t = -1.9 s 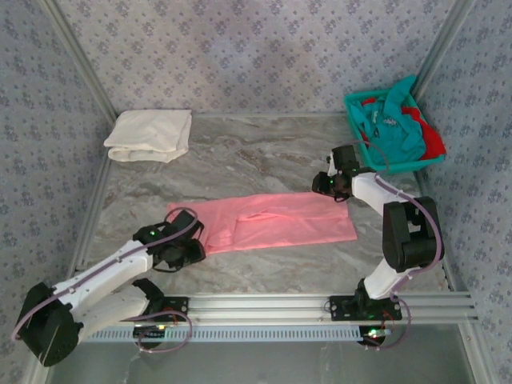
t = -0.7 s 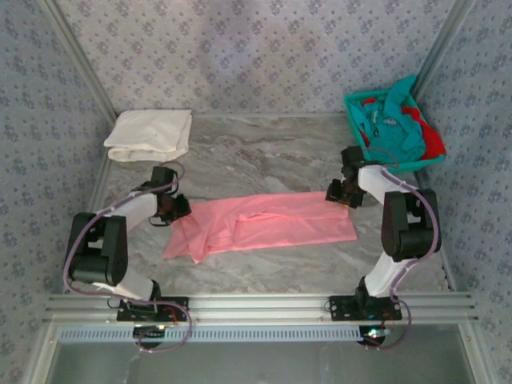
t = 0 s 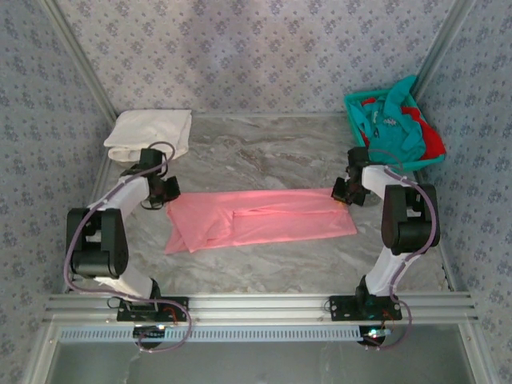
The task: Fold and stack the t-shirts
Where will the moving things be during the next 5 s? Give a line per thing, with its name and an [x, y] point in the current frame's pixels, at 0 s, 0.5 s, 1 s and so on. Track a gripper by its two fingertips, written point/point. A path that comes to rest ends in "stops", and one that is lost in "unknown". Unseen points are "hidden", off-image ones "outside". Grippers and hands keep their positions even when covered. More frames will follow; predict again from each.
pink t-shirt: [258, 218] [258, 217] [258, 217] [258, 216] [260, 205] [265, 204] [266, 205] [269, 200] [271, 197] stops
robot's left gripper: [173, 196]/[173, 196] [165, 196]/[175, 192] [181, 205]/[192, 201] [177, 219]/[187, 215] [186, 186]/[196, 182] [186, 164]/[196, 161] [204, 184]/[213, 181] [214, 168]/[222, 165] [239, 136]/[247, 135] [233, 137]/[241, 134] [239, 160]/[246, 158]
robot's right gripper: [339, 200]/[340, 201] [337, 197]/[345, 200] [339, 196]/[348, 199] [342, 206]/[345, 207] [337, 217]/[348, 222] [335, 217]/[350, 223] [302, 188]/[302, 188] [302, 199]/[303, 199] [284, 211]/[287, 212] [278, 205]/[285, 207] [290, 190]/[294, 190]

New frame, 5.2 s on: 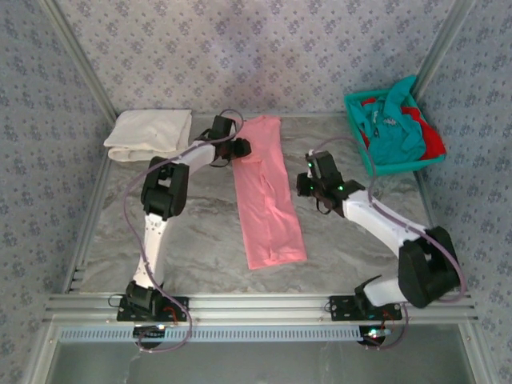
pink t-shirt: [267, 194] [266, 182] [266, 182] [266, 182] [266, 182] [266, 182] [266, 182] [264, 184] [263, 188] [262, 179] [262, 165]
robot's left gripper: [242, 152]/[248, 150] [252, 133]/[259, 131] [210, 152]/[222, 149] [213, 240]/[227, 237] [226, 243]/[238, 242] [235, 243]/[241, 242] [243, 243]/[243, 243] [237, 245]/[237, 245] [234, 258]/[234, 258] [233, 195]/[233, 195] [234, 171]/[234, 171]
robot's right gripper: [301, 181]/[304, 181] [316, 183]/[323, 184] [306, 189]/[315, 190] [292, 242]/[302, 243] [286, 241]/[297, 242] [286, 241]/[296, 243] [285, 243]/[294, 244] [288, 245]/[289, 245] [289, 258]/[289, 258] [288, 201]/[289, 201] [283, 172]/[284, 172]

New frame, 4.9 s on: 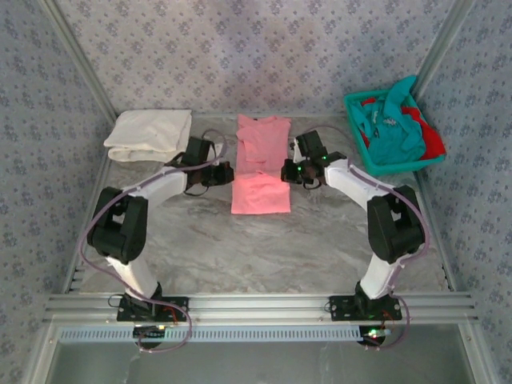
pink t-shirt: [262, 166] [262, 164] [261, 163] [257, 169] [252, 174] [252, 174] [252, 174] [253, 174] [253, 175] [251, 179] [246, 195]
robot's left gripper: [233, 176]/[233, 176] [225, 145]/[237, 142] [243, 189]/[248, 189] [237, 210]/[240, 210] [218, 212]/[227, 210] [223, 220]/[232, 218] [227, 221]/[234, 219] [232, 220]/[232, 220] [230, 220]/[230, 220] [224, 219]/[224, 219] [219, 245]/[219, 245]
robot's right gripper: [283, 176]/[284, 176] [285, 145]/[295, 148] [279, 191]/[280, 191] [275, 210]/[276, 210] [274, 215]/[276, 215] [276, 216]/[281, 217] [278, 214]/[283, 214] [283, 210]/[292, 211] [280, 214]/[288, 215] [280, 214]/[280, 214] [278, 244]/[279, 244]

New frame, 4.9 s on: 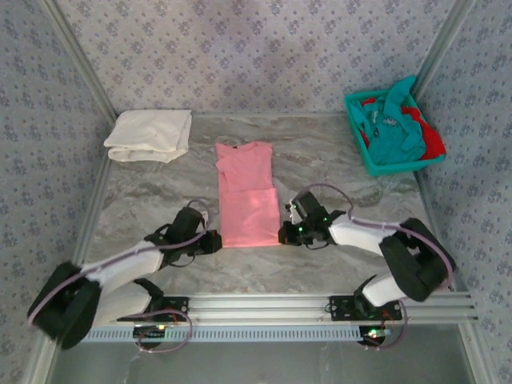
pink t-shirt: [247, 196] [242, 193] [238, 190] [238, 186] [238, 186] [238, 186] [241, 185] [234, 176] [217, 153] [186, 129] [165, 120]
robot's left gripper: [221, 242]/[221, 242] [205, 227]/[205, 227] [202, 183]/[202, 183] [196, 160]/[208, 157] [206, 173]/[216, 171] [207, 195]/[220, 191] [219, 189]/[228, 186] [227, 183]/[227, 183] [205, 137]/[205, 137] [180, 114]/[180, 114] [159, 106]/[159, 106]
robot's right gripper: [279, 239]/[280, 239] [272, 208]/[273, 209] [267, 169]/[267, 169] [261, 151]/[269, 155] [258, 167]/[261, 168] [252, 189]/[253, 190] [255, 187]/[255, 188] [257, 183]/[260, 184] [264, 166]/[275, 168] [273, 178]/[284, 181] [276, 180]/[288, 182]

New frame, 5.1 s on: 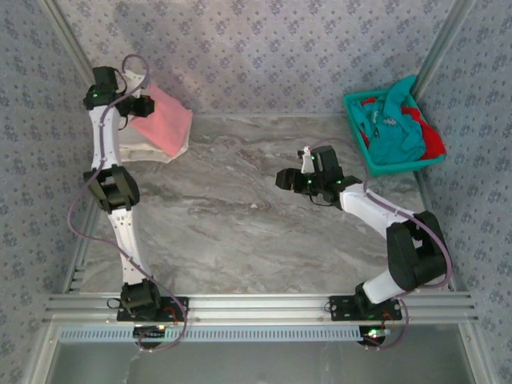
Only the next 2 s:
pink t-shirt: [162, 118] [148, 127] stops
robot's left gripper: [154, 106]/[154, 106] [116, 119]/[135, 118] [124, 105]/[150, 106] [142, 188]/[171, 186] [141, 191]/[168, 188]
robot's right gripper: [276, 180]/[289, 183] [271, 174]/[284, 177] [270, 163]/[290, 161] [333, 179]/[363, 181] [343, 188]/[371, 190]

